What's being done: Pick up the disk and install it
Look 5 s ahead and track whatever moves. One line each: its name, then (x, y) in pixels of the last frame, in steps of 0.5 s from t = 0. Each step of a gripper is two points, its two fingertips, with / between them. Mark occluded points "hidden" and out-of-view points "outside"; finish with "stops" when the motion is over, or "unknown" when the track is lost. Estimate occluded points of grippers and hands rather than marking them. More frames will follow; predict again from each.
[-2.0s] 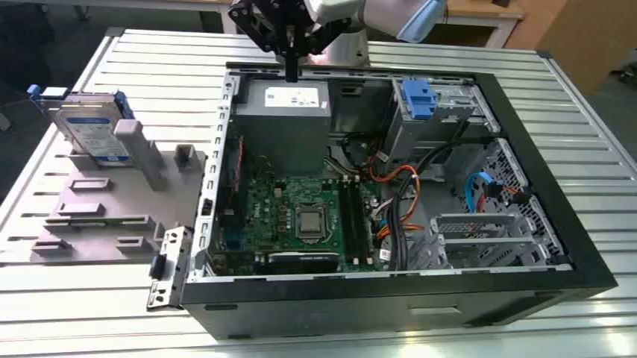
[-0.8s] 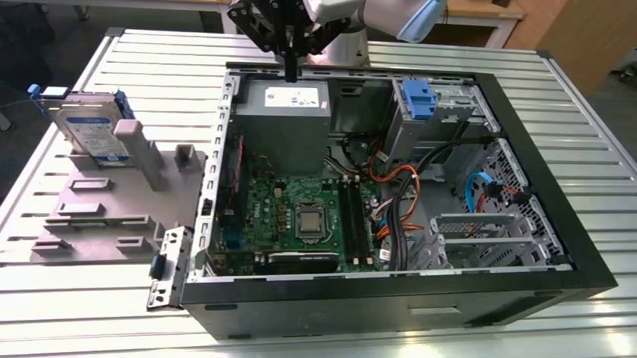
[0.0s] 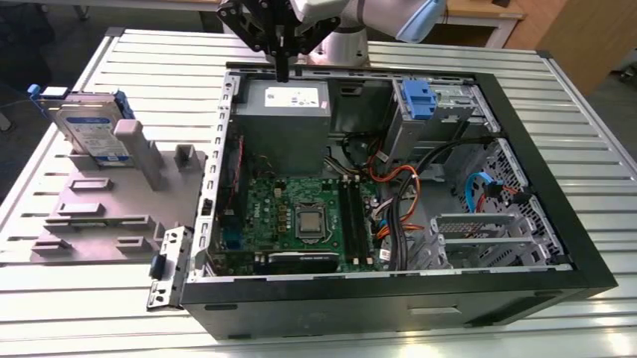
gripper: (287, 87)/(286, 87) (281, 87)/(281, 87) (277, 87)/(277, 87) (276, 87)/(276, 87) (276, 87)/(276, 87) (275, 87)/(274, 87) (270, 87)/(269, 87) (264, 88)/(263, 88) (257, 88)/(257, 88) (250, 89)/(250, 89) (243, 89)/(243, 89)

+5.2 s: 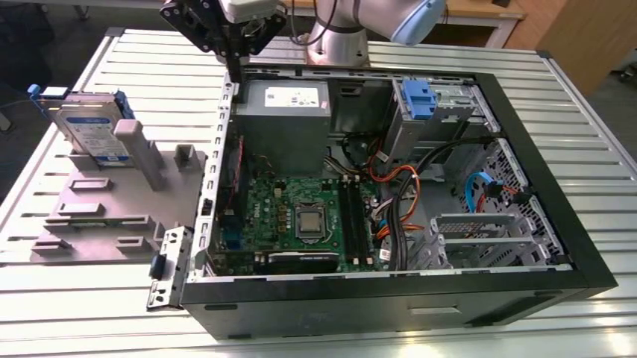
gripper: (241, 89)/(240, 89) (235, 89)/(234, 89) (228, 90)/(228, 90) (222, 90)/(221, 90) (215, 91)/(214, 91) (207, 91)/(207, 91) (201, 91)/(201, 91) (199, 91)/(199, 91) stops

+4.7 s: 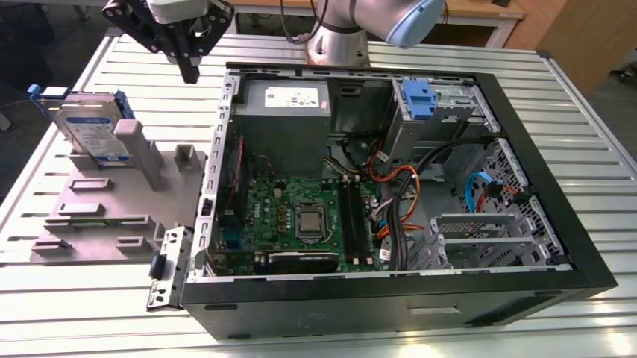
gripper: (197, 91)/(197, 91) (193, 92)/(192, 92) (187, 92)/(187, 92) (184, 92)/(184, 92) (184, 92)/(184, 92) (183, 92)/(183, 92) (181, 92)/(180, 92) (177, 92)/(177, 92) (172, 92)/(172, 92) (168, 92)/(168, 92) (166, 92)/(165, 92)

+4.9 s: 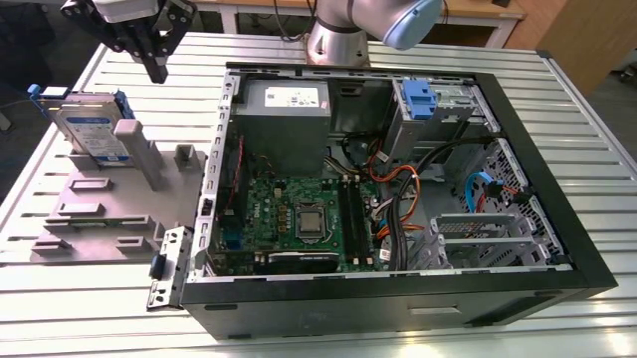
gripper: (166, 92)/(165, 92) (165, 92)/(165, 92) (165, 92)/(165, 92) (165, 93)/(164, 93) (162, 93)/(161, 93) (157, 94)/(156, 94) (151, 94)/(150, 94) (144, 95)/(144, 95) (140, 95)/(139, 95) stops

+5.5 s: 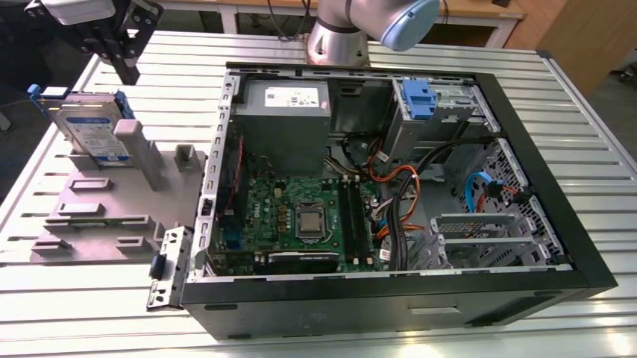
gripper: (138, 95)/(138, 95) (137, 95)/(137, 95) (135, 97)/(135, 97) (130, 98)/(129, 98) (124, 100)/(123, 100) (118, 101)/(117, 101) (112, 102)/(112, 102) (106, 103)/(106, 103) (102, 105)/(102, 105) stops

